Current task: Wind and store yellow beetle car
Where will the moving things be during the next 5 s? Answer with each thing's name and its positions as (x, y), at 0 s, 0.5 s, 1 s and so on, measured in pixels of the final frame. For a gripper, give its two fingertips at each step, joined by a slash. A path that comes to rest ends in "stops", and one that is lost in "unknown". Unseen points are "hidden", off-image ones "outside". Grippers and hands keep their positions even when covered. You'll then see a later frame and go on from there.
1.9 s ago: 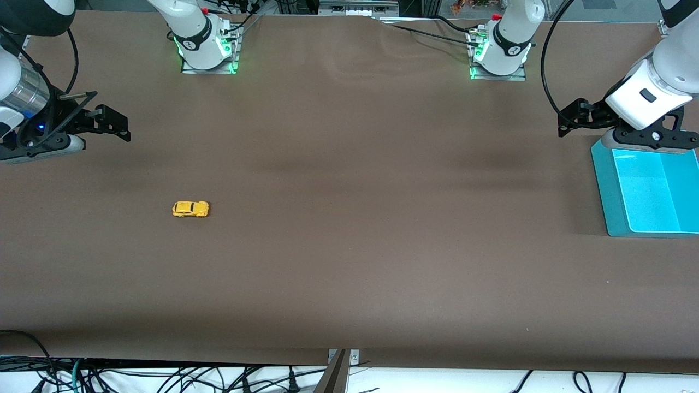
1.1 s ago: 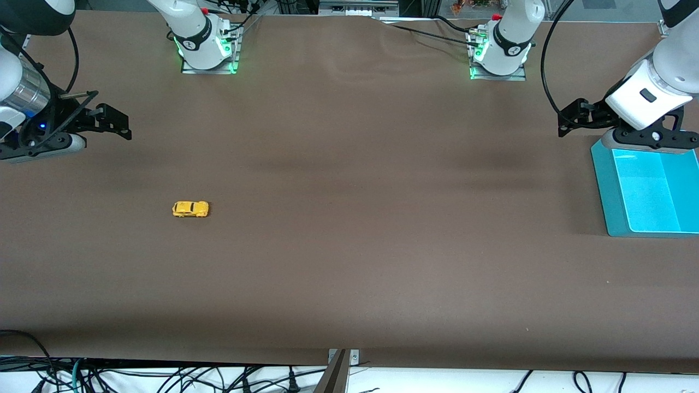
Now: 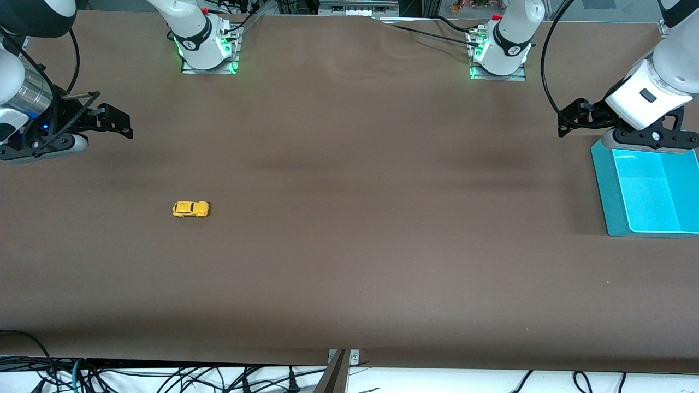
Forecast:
yellow beetle toy car: (191, 209) (191, 209) (191, 209) (191, 209) (191, 209) (191, 209) (191, 209) (192, 208) (193, 208) (210, 205) (204, 205)
robot's right gripper: (89, 142)/(129, 135) (90, 143)/(130, 135) (93, 143)/(133, 136) (115, 161)/(151, 151) (139, 180)/(170, 166) (160, 191)/(183, 169) (177, 210)/(185, 183) (182, 216)/(186, 190) (186, 214)/(188, 195) (205, 211)/(206, 199) (210, 208)/(210, 196)

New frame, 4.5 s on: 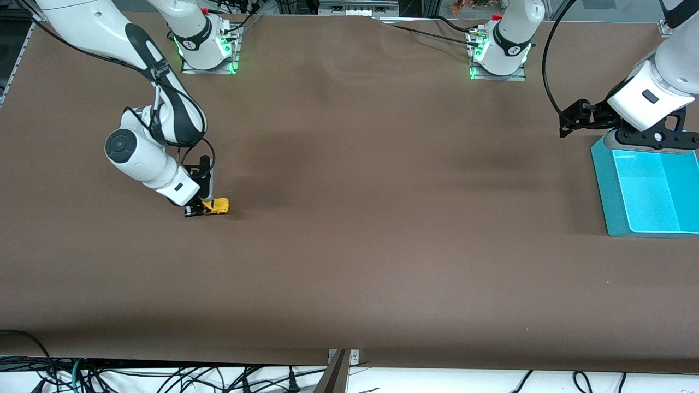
yellow beetle toy car: (212, 205) (203, 205) (194, 204) (176, 204) (155, 202) (136, 199) (141, 198) (215, 193) (354, 186) (498, 175) (571, 169)
robot's right gripper: (206, 211)/(207, 199) (210, 208)/(210, 196) (198, 209)/(198, 197) (170, 210)/(170, 198) (149, 208)/(150, 196) (129, 204)/(130, 192) (132, 204)/(132, 188) (128, 217)/(128, 189) (101, 217)/(107, 186) (76, 204)/(90, 169) (66, 200)/(88, 165)

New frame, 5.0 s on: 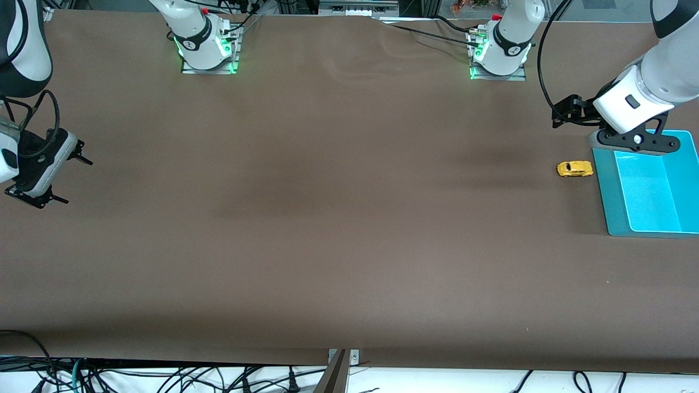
yellow beetle toy car: (576, 168) (576, 168) (576, 168) (576, 168) (576, 168) (576, 168) (576, 168) (574, 170) (569, 174) (596, 172) (622, 173)
robot's left gripper: (557, 123)/(599, 128) (557, 118)/(597, 130) (580, 118)/(610, 145) (591, 134)/(611, 167) (596, 156)/(603, 188) (588, 150)/(593, 178) (573, 153)/(579, 178) (572, 161)/(576, 180) (569, 169)/(571, 182) (570, 168)/(570, 184) (641, 159)/(641, 177)
robot's right gripper: (66, 200)/(88, 165) (59, 192)/(89, 161) (64, 173)/(102, 156) (79, 156)/(119, 148) (85, 149)/(126, 143) stops

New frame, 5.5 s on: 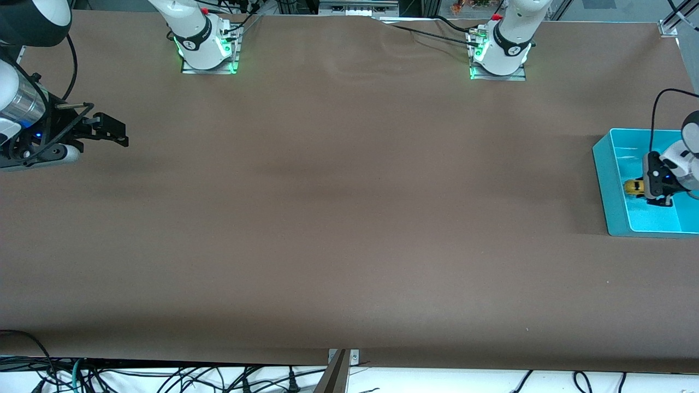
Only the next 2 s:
yellow beetle toy car: (640, 188) (639, 194) (637, 201) stops
robot's left gripper: (641, 180)/(642, 195) (649, 177)/(647, 206) (651, 165)/(654, 201) (543, 172)/(562, 202) (482, 154)/(515, 175)

